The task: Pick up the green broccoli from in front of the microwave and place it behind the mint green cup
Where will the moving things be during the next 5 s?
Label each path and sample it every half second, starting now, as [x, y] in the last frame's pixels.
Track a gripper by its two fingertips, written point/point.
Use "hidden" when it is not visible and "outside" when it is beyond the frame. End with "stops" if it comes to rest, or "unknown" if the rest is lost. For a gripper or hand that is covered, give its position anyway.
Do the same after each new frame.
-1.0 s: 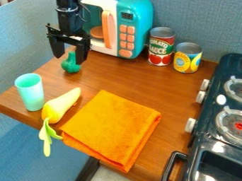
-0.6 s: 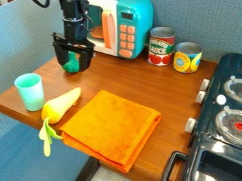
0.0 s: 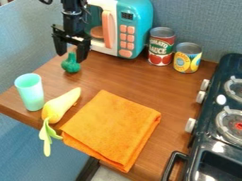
green toy broccoli: [71, 63] [71, 63] [70, 63] [70, 63] [69, 63] [66, 62] [55, 59] [47, 65] hidden hidden hidden
black robot gripper: [61, 55]/[80, 62] [62, 53]/[79, 59] [62, 54]/[76, 60] [62, 56]/[73, 60] [62, 57]/[70, 60] [60, 58]/[67, 60] [48, 54]/[56, 56] [40, 61]/[48, 63] [35, 66]/[43, 68] [29, 70]/[39, 73] [24, 75]/[34, 77]

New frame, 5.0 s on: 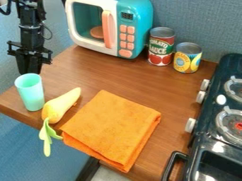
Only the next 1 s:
black robot gripper: [24, 75]/[34, 77] [21, 64]/[39, 67] [46, 52]/[67, 57]

